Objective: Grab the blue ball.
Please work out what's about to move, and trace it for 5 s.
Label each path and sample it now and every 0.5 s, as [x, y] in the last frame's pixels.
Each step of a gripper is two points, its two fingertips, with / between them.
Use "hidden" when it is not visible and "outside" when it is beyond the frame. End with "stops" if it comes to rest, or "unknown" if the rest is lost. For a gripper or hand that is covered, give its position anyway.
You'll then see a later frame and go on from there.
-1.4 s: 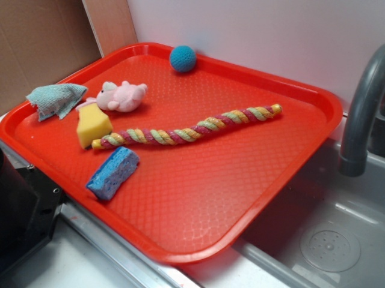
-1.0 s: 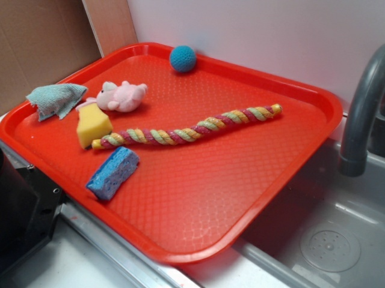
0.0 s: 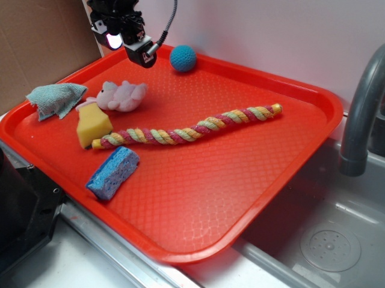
blue ball: [183, 59] [183, 59] [183, 59] [183, 59] [183, 59] [183, 59] [183, 59] [183, 59] [182, 59] [180, 61] [147, 46]
robot's right gripper: [119, 47]/[146, 60] [118, 46]/[144, 58] [126, 45]/[154, 53] [144, 58]/[170, 67] [152, 57]/[179, 68] [163, 65]/[188, 80] [167, 57]/[192, 72] [168, 59]/[193, 73] [170, 57]/[195, 71] [174, 58]/[194, 70] [149, 54]/[164, 62]

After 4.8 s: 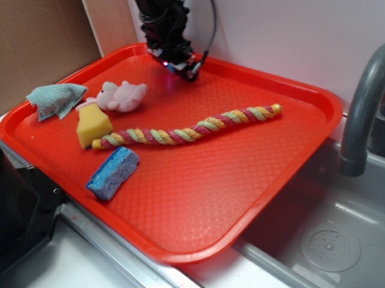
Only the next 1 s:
blue ball: [179, 62] [100, 23] [52, 0]
robot's right gripper: [168, 64]/[184, 73] [95, 19]/[112, 26] outside/[65, 5]

